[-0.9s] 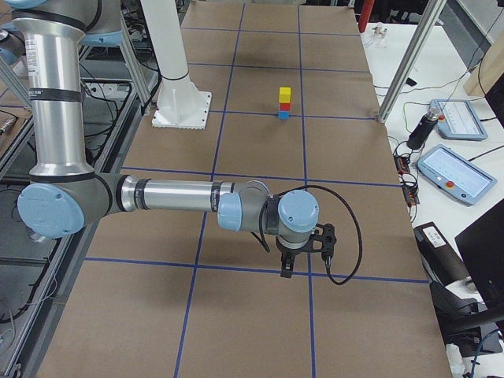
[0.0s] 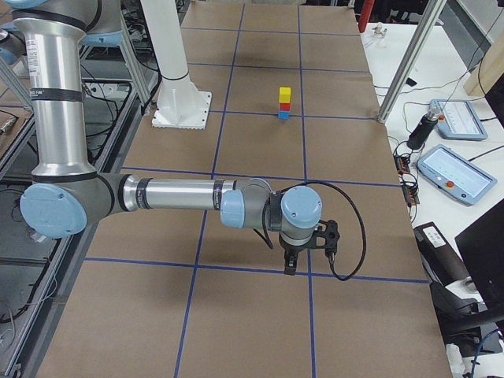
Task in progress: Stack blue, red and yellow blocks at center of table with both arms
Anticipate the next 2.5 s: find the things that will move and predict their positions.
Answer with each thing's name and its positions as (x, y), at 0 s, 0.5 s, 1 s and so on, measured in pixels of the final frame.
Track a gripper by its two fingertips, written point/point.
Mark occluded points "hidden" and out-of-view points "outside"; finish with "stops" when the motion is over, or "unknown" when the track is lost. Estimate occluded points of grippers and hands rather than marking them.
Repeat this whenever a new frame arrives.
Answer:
robot's right gripper: (292, 237)/(289, 266) (292, 237)/(290, 266) (286, 236)/(283, 266) (273, 234)/(270, 264) stops

